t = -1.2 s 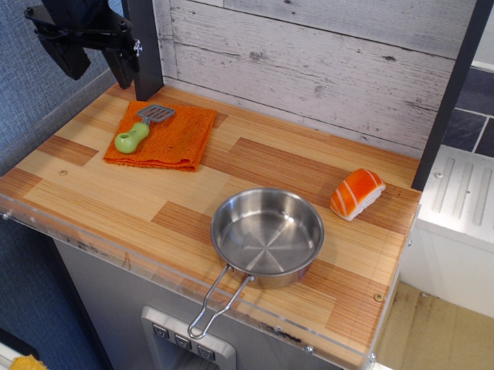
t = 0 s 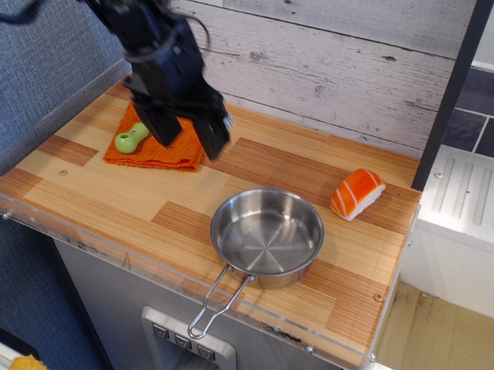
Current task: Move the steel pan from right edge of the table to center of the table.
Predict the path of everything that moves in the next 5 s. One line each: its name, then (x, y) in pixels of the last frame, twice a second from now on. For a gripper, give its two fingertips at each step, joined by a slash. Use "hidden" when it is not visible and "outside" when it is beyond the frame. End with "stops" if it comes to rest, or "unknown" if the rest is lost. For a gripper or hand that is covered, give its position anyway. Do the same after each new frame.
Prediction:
steel pan with wire handle: (265, 241) (265, 241) (266, 242) (265, 247) (260, 240) (267, 196) (274, 152) (280, 122) (282, 140) (285, 151) (285, 156)
black robot gripper: (167, 145)/(213, 158) (184, 180)/(226, 201) (201, 211)/(231, 230) (215, 231)/(224, 237) (215, 212)/(222, 215) (223, 168)/(230, 171) (231, 124)/(238, 128) (238, 94)/(245, 97) (241, 114)/(249, 117) (242, 129)/(251, 132) (227, 132)/(257, 136)

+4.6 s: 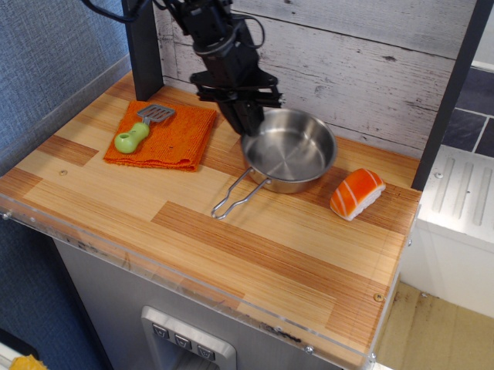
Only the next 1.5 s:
black robot gripper: (242, 133)/(252, 136) (224, 132)/(259, 136) (205, 105)/(249, 115) (196, 83)/(243, 97)

